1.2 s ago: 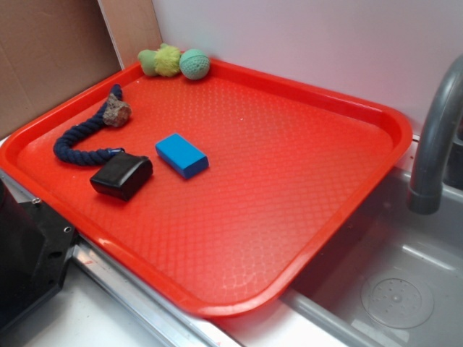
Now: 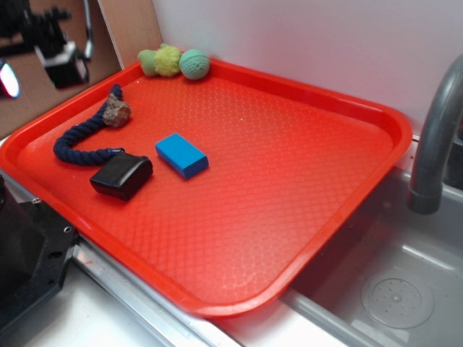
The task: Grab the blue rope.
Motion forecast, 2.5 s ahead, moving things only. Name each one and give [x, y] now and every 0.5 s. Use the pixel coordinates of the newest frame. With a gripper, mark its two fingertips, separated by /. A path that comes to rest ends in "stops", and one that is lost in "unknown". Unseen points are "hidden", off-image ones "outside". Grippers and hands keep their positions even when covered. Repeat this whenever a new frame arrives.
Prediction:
dark blue rope: [87, 133] [87, 133] [92, 131] [104, 127] [127, 98] [153, 62]
brown rock: [116, 112] [116, 112] [119, 112] [127, 112] [133, 111] [140, 109]
robot's right gripper: [15, 88]/[72, 78] [26, 132]/[80, 125] [53, 151]/[103, 147] [73, 150]/[101, 147] [76, 152]/[96, 152] [132, 54]/[148, 61]

